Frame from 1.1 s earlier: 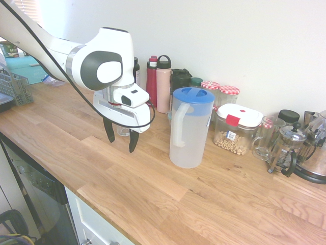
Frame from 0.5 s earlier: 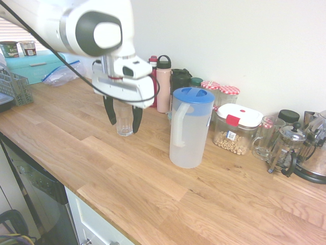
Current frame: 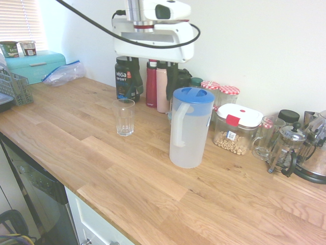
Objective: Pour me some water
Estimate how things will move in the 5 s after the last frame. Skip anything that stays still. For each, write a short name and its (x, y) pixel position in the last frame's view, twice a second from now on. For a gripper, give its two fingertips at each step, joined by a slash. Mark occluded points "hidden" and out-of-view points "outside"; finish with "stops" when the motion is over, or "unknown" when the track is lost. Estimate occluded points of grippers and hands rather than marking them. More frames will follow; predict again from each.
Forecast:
translucent pitcher with blue lid: (191, 127) (191, 127) (191, 127) (191, 127) (190, 127) (189, 123) (185, 115) (159, 109) (136, 105) (131, 109) (130, 115)
gripper: (165, 97)/(140, 91) (191, 109)/(165, 101) (196, 117)/(171, 109) (193, 120)/(172, 113) (187, 122)/(175, 118) (181, 120)/(179, 119) (179, 102)/(176, 102) (151, 85)/(148, 85) (136, 82)/(133, 83) (129, 80)/(127, 81) (130, 86)/(128, 87)

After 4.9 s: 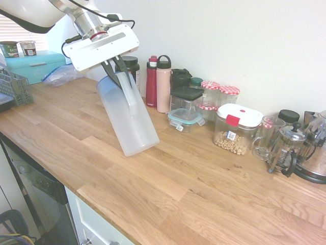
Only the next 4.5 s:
translucent pitcher with blue lid: (127, 113) (135, 118) (138, 118) (142, 113) (158, 103) (182, 112) (207, 121) (208, 126) (206, 130) (203, 134)
gripper: (129, 85)/(127, 86) (134, 89)/(132, 90) (136, 89)/(134, 90) (136, 86)/(134, 87) (163, 81)/(160, 82) (198, 120)/(195, 119) (202, 119)/(200, 118) (198, 131)/(196, 130) (195, 134)/(193, 134) (191, 138)/(188, 137)

